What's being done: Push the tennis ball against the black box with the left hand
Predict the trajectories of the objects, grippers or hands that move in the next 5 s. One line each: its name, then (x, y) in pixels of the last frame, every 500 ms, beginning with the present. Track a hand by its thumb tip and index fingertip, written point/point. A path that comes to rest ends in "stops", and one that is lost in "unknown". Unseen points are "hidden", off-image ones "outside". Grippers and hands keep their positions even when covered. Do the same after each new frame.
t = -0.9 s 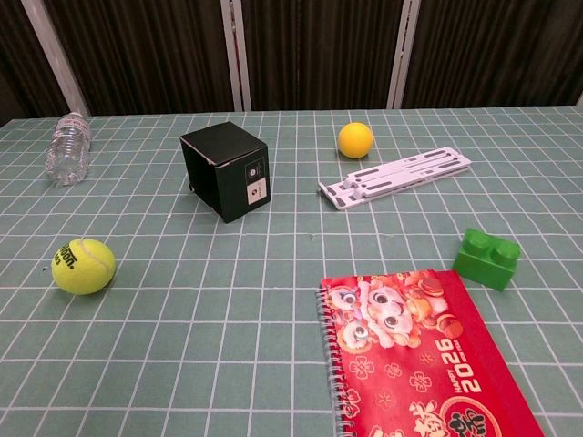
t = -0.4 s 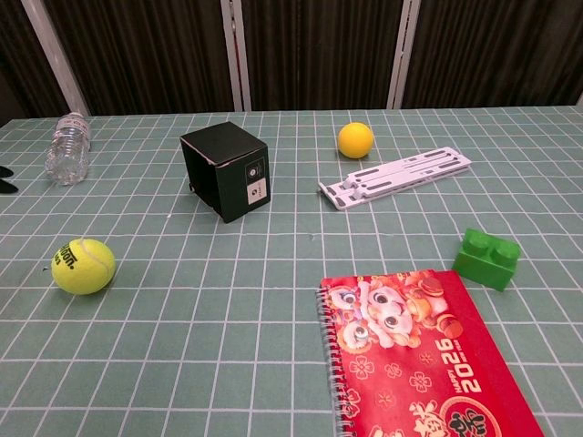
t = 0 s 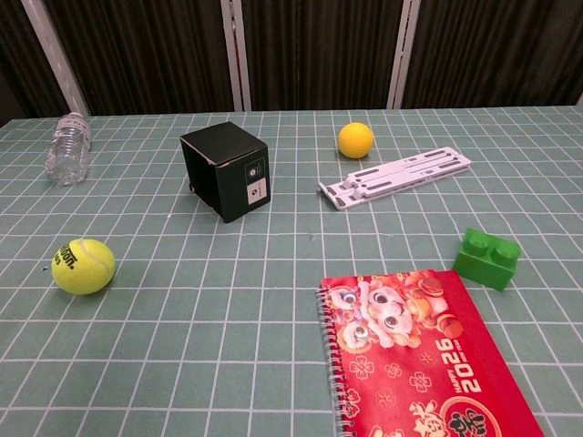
yellow tennis ball: (83, 267) (83, 267) (83, 267) (106, 257) (122, 245) (138, 234) (149, 219) (160, 209) (173, 199) (189, 192) (203, 185)
left robot hand: outside (0, 344)/(0, 333) (24, 328)/(19, 325) (65, 318)/(60, 316) (86, 300)/(82, 296) (104, 283)/(100, 280) (113, 265)/(109, 262) (126, 244)/(123, 241) (135, 239)/(131, 236) (157, 225)/(152, 224) (161, 218)/(180, 207)

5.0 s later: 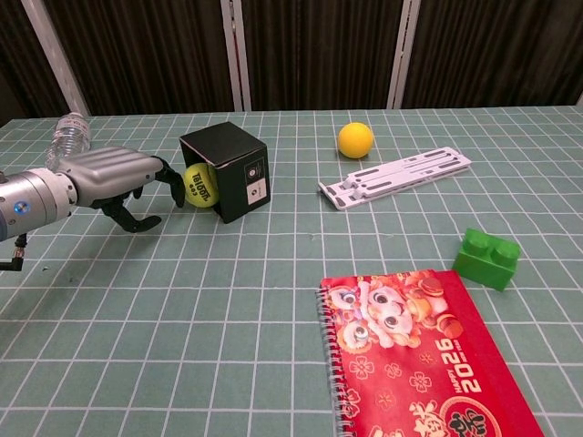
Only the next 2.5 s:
yellow tennis ball: (203, 185) (210, 184) (215, 182) stops
left robot hand: (161, 218)/(180, 207) (159, 225)/(182, 206) (164, 243)/(199, 192) (159, 250)/(195, 185) (93, 242)/(128, 171) (0, 223)/(32, 157)

